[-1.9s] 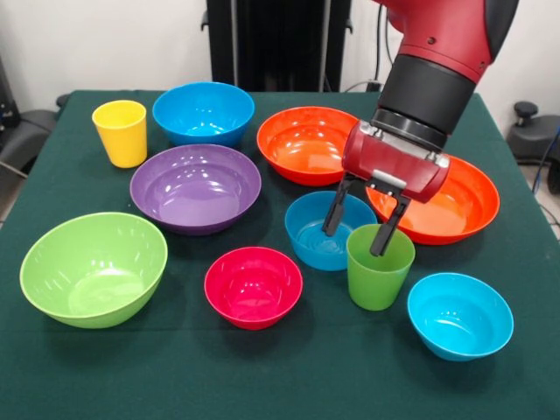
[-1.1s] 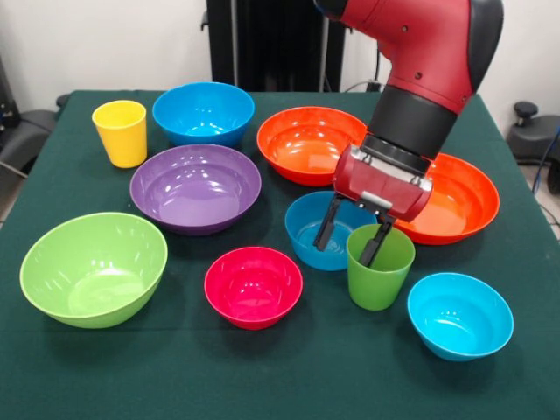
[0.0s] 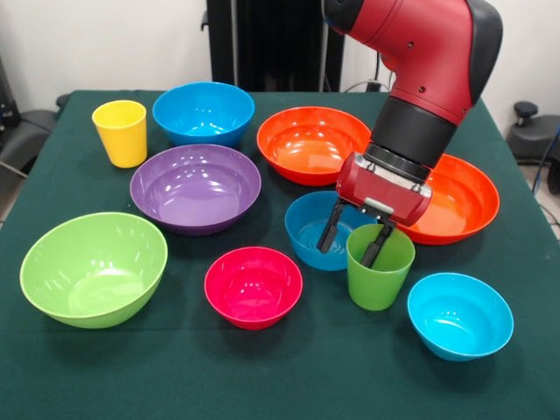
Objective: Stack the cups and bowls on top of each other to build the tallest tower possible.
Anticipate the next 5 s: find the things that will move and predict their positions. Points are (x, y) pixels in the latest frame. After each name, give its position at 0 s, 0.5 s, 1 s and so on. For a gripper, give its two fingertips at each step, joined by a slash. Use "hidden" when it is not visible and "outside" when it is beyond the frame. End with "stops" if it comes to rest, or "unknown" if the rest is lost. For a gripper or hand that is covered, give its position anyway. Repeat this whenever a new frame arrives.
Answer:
green cup: (380, 267) (380, 267) (380, 267) (380, 267) (380, 267) (382, 269) (382, 274) (378, 276) (372, 276) (357, 277) (360, 250)
gripper: (364, 271)/(333, 257) (365, 270)/(334, 257) (365, 270)/(334, 257) (365, 270)/(334, 257) (368, 269)/(336, 256) (368, 265)/(343, 254) (358, 258)/(358, 258) (359, 256)/(359, 256) (354, 257)/(354, 257) (347, 257)/(347, 257) (362, 225)/(362, 225)

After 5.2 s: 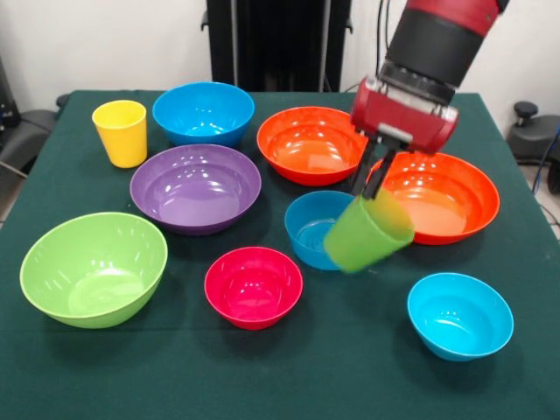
green cup: (368, 231) (369, 197) (361, 188) (348, 183) (347, 185) (349, 178) (349, 162) (346, 150) (355, 147) (371, 153) (360, 163)
gripper: (363, 217)/(363, 217) (370, 169)/(370, 169) (361, 163)/(361, 163) (344, 158)/(344, 158) (344, 157)/(344, 157) (346, 155)/(346, 155) (350, 136)/(350, 136) (337, 121)/(337, 121) (344, 119)/(344, 119) (375, 122)/(375, 122) (380, 136)/(380, 136)

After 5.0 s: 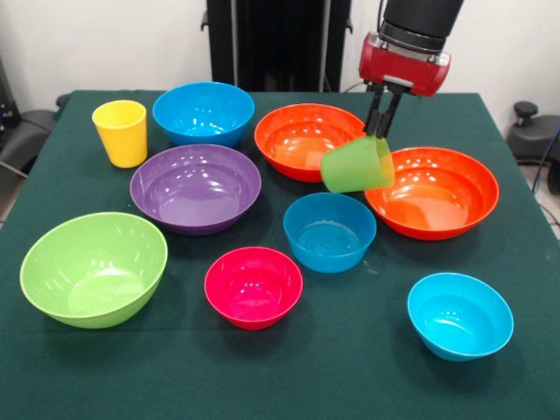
green cup: (359, 165) (358, 166) (364, 155) (373, 130) (376, 118) (409, 150) (467, 198) (439, 197) (435, 197) stops
gripper: (380, 139)/(380, 139) (370, 143)/(370, 143) (365, 135)/(365, 135) (380, 92)/(380, 92) (385, 78)/(385, 78) (384, 80)/(384, 80) (386, 86)/(386, 86) (386, 92)/(386, 92) (384, 92)/(384, 92) (380, 106)/(380, 106) (382, 115)/(382, 115)

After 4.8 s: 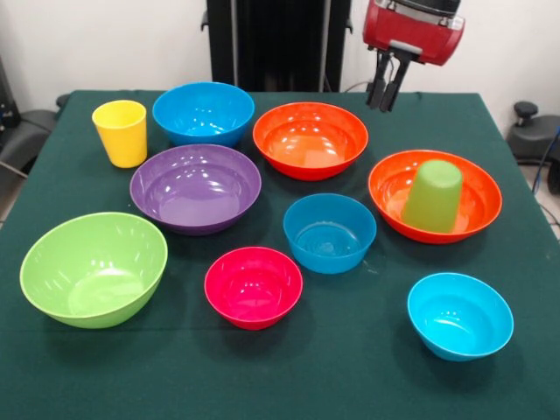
gripper: (383, 111)/(383, 111) (381, 118)/(381, 118) (374, 123)/(374, 123) (345, 113)/(345, 113) (342, 103)/(342, 103) (334, 103)/(334, 103) (330, 104)/(330, 104) (328, 104)/(328, 104) (344, 110)/(312, 99) stops

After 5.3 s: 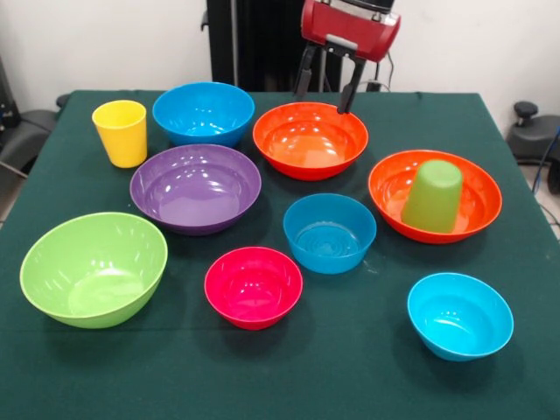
gripper: (341, 113)/(309, 101) (340, 122)/(308, 111) (338, 133)/(306, 122) (339, 139)/(308, 128) (345, 140)/(315, 130) (347, 140)/(317, 129) (353, 129)/(322, 119) (364, 109)/(332, 99) (377, 108)/(346, 99) (387, 109)/(356, 101) (387, 110)/(356, 101)

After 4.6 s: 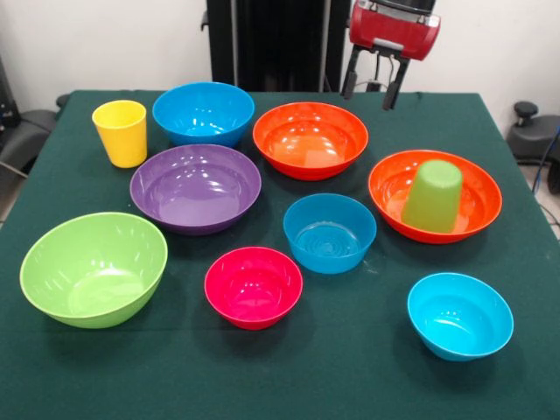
gripper: (387, 110)/(356, 102) (387, 109)/(356, 101) (385, 114)/(354, 106) (376, 133)/(346, 125) (369, 142)/(341, 134) (368, 143)/(340, 134) (370, 144)/(343, 136) (366, 153)/(340, 145) (365, 157)/(339, 149) stops

